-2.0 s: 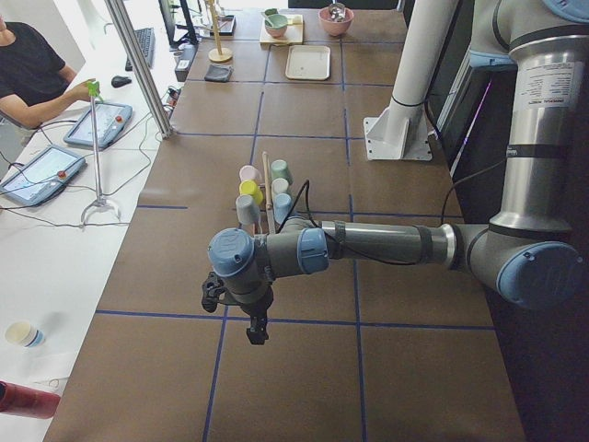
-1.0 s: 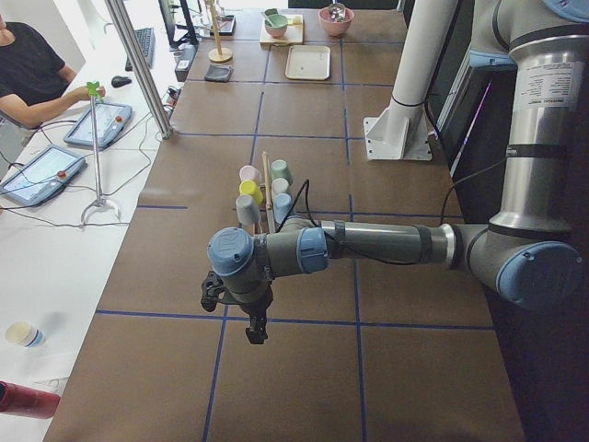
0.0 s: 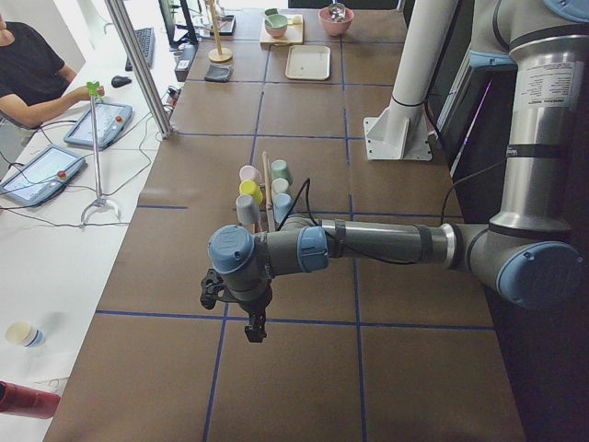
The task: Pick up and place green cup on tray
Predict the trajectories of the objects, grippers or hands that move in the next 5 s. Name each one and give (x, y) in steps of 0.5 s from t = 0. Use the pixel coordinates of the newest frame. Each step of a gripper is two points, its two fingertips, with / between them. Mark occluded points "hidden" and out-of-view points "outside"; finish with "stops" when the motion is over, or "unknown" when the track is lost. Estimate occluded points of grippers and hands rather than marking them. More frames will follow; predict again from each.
robot's right gripper: (294, 8)/(296, 2) (296, 18)/(298, 12) (302, 31)/(304, 25) (305, 43)/(307, 36) (308, 51)/(310, 44) (311, 54)/(313, 47) (312, 54)/(314, 48) stops

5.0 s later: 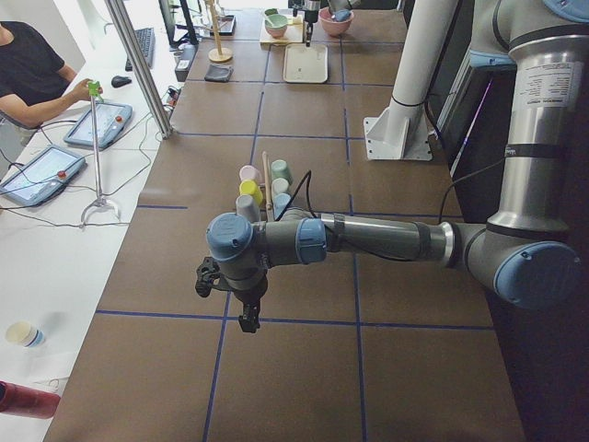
cream tray: (306, 64) (299, 56) (293, 49) (289, 65) (287, 91) (287, 112) (293, 125) (297, 137) stops
robot's left gripper: (256, 326)/(263, 291) (256, 326)/(263, 291) (256, 326)/(263, 291) (256, 325)/(263, 291) (256, 325)/(263, 291) (255, 326)/(262, 292) (254, 326)/(261, 292) (253, 325)/(260, 291) (246, 318)/(255, 285) (230, 276)/(245, 248) (230, 229)/(250, 206)
robot's right gripper: (309, 51)/(309, 50) (305, 42)/(305, 42) (301, 36)/(301, 36) (285, 44)/(285, 44) (285, 67)/(285, 67) (294, 98)/(294, 97) (299, 109)/(299, 109) (299, 111)/(299, 109) (297, 107)/(297, 101) (291, 100)/(292, 94) (286, 87)/(289, 80)

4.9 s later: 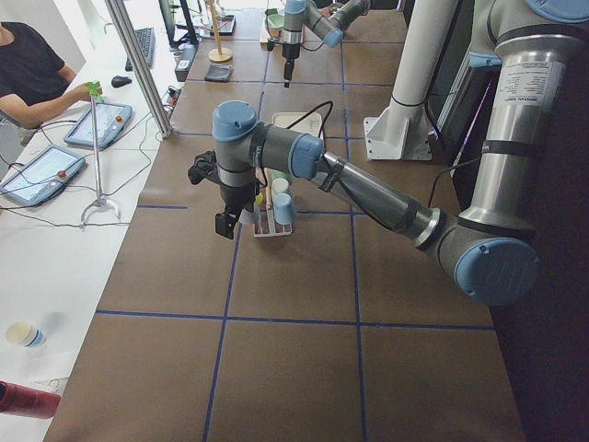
robot's left gripper: (230, 238)/(248, 213) (227, 203)/(251, 187) (236, 170)/(262, 170) (255, 148)/(280, 160) (265, 135)/(287, 153) (280, 127)/(296, 148) (287, 135)/(299, 155) (294, 147)/(304, 165) (293, 154)/(302, 171) (291, 156)/(300, 173) (285, 159)/(293, 175)
robot's right gripper: (288, 90)/(290, 84) (283, 80)/(284, 73) (281, 75)/(282, 67) (281, 74)/(282, 66) (281, 73)/(283, 66) (282, 73)/(284, 65) (282, 74)/(284, 66) (282, 73)/(284, 65) (281, 64)/(282, 56) (281, 47)/(280, 38) (282, 42)/(280, 33)

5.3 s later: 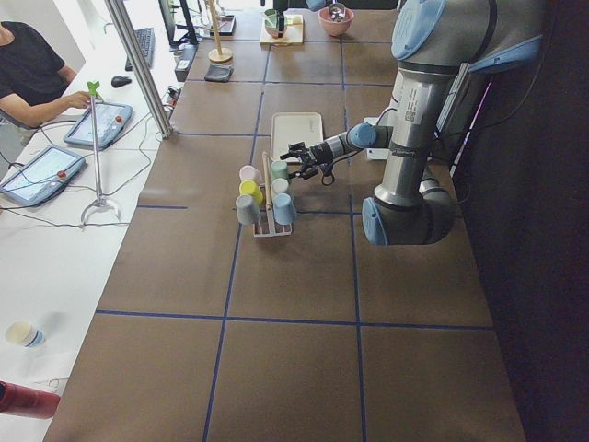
green cup: (282, 172) (282, 172) (281, 171) (279, 169) (278, 167) (276, 165) (274, 163) (274, 157) (276, 147) (279, 133) (283, 115)
robot's left gripper: (279, 161)/(287, 177) (275, 166)/(283, 182) (272, 167)/(280, 183) (271, 164)/(278, 179) (270, 165)/(276, 178) (267, 163)/(273, 176) (266, 160)/(272, 173) (267, 156)/(273, 169) (270, 147)/(275, 160) (272, 123)/(279, 139) (277, 91)/(284, 110)

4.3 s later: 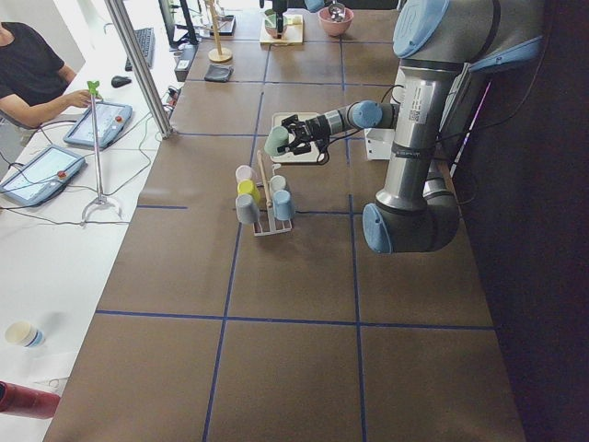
green cup: (277, 141) (282, 122) (286, 103) (290, 87) (292, 89) (293, 92) (295, 98) (294, 106) (291, 115) (290, 121) (289, 121)
robot's left gripper: (271, 136)/(276, 151) (275, 101)/(282, 119) (278, 79)/(285, 98) (281, 84)/(291, 97) (282, 91)/(293, 95) (285, 95)/(297, 93) (289, 100)/(300, 95) (288, 112)/(299, 106) (285, 127)/(296, 121) stops
robot's right gripper: (281, 43)/(280, 34) (281, 43)/(279, 34) (279, 43)/(278, 34) (278, 43)/(277, 34) (278, 43)/(277, 34) (278, 43)/(277, 34) (278, 44)/(277, 35) (278, 43)/(277, 34) (276, 34)/(276, 27) (275, 28)/(276, 21) (275, 26)/(275, 19)

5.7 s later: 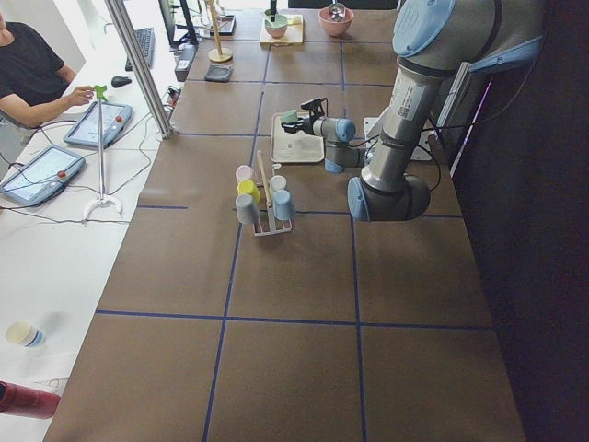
robot's left gripper: (282, 125)/(294, 120) (281, 125)/(296, 119) (281, 117)/(296, 110) (277, 98)/(292, 92) (257, 90)/(272, 84) (225, 97)/(243, 88) (200, 131)/(220, 118) (192, 184)/(208, 162) (218, 262)/(231, 235) (235, 306)/(245, 275) (245, 317)/(251, 283)

